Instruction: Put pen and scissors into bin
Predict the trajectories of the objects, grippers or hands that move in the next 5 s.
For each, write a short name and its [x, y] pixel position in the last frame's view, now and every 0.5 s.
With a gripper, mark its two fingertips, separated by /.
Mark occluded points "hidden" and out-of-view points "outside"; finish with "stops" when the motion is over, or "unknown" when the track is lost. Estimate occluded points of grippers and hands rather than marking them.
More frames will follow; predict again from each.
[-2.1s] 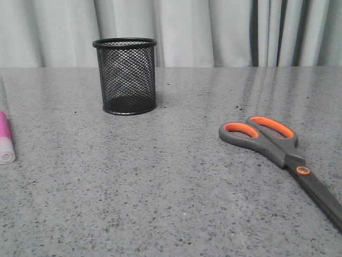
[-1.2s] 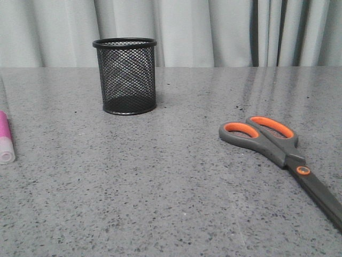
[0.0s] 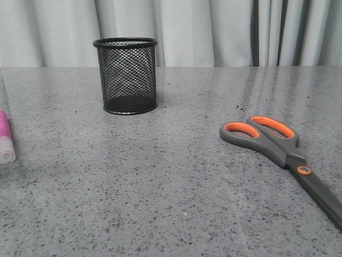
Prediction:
pink pen: [5, 137] [5, 137] [5, 137] [28, 112] [68, 70] [107, 28] [126, 16] [125, 43] [120, 64] stops
robot's left gripper: outside/[5, 51] [9, 114]/[31, 102] [19, 150]/[46, 136] [45, 149]/[53, 145] [78, 42]/[83, 39] outside [164, 20]/[168, 19] [158, 21]/[180, 15] outside outside outside
robot's right gripper: outside outside outside outside outside outside outside outside outside [287, 76]/[326, 72] [267, 133]/[313, 134]

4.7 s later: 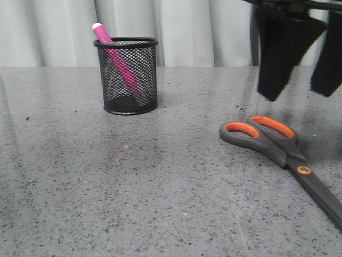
pink pen: [120, 64] [120, 64] [120, 64] [120, 64] [120, 64] [129, 65] [136, 65] stops
grey and orange scissors: [286, 157] [287, 157] [287, 156] [263, 93] hidden hidden [125, 42] [121, 45] stops
robot's right gripper: [266, 91]/[309, 91] [258, 136]/[304, 137] [255, 160]/[299, 160] [279, 166]/[299, 164] outside outside [124, 31]/[137, 31] [116, 22]/[142, 22] outside outside outside

